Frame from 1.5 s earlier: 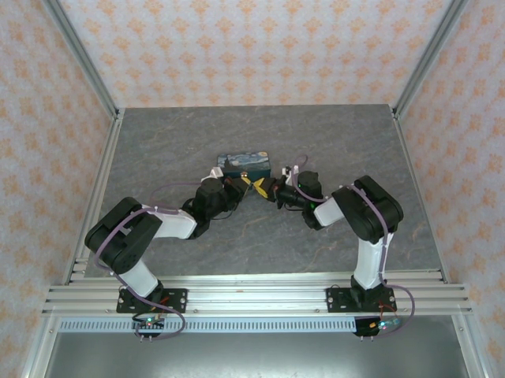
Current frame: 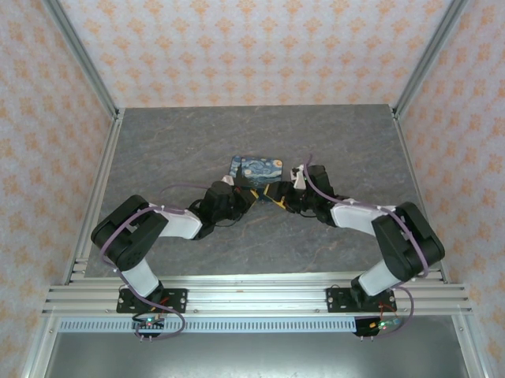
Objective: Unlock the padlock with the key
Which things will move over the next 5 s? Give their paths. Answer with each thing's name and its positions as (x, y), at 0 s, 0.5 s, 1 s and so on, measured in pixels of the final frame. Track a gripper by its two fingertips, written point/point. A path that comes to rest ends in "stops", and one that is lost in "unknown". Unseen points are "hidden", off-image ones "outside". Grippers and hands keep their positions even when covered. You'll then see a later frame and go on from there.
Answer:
blue Starry Night tin box: (256, 175) (261, 174) (267, 174) (268, 173) (267, 173) (265, 174) (260, 172) stops
robot's left gripper: (256, 197)/(257, 197) (260, 198)/(260, 198) (265, 196)/(265, 196) (265, 195)/(265, 195) (264, 195)/(264, 195) (263, 201)/(263, 201) (248, 213)/(258, 202) (231, 193)/(244, 181) (221, 173)/(238, 162) stops
robot's right gripper: (265, 192)/(273, 199) (269, 205)/(279, 202) (270, 206)/(279, 201) (269, 203)/(277, 199) (269, 200)/(270, 199) (263, 202)/(276, 200) (261, 190)/(272, 192) (267, 183)/(278, 187) (264, 194)/(273, 197) (258, 196)/(266, 197) (264, 197)/(264, 197)

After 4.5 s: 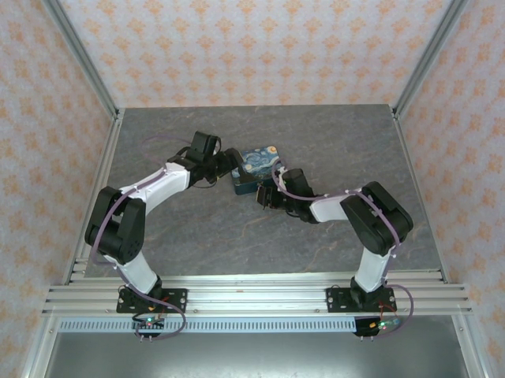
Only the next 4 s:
small blue padlock: (262, 192) (265, 193) (270, 195) (274, 193) (276, 189) (295, 182) (301, 182) (302, 184) (303, 186)
small metal key: (264, 206) (266, 206) (269, 207) (267, 206) (268, 200) hidden hidden hidden (294, 188)
robot's left gripper: (223, 171)/(239, 161) (222, 171)/(238, 160) (224, 177)/(243, 172) (227, 178)/(247, 175) (232, 177)/(248, 175) (239, 173)/(247, 172) (217, 175)/(241, 173) (132, 186)/(163, 177) (143, 185)/(171, 180)
robot's right gripper: (258, 196)/(267, 197) (263, 197)/(264, 197) (268, 199)/(268, 199) (273, 198)/(273, 198) (271, 194)/(271, 194) (295, 175)/(295, 175) (301, 180)/(317, 197) (346, 171)/(372, 185) (348, 179)/(374, 188)

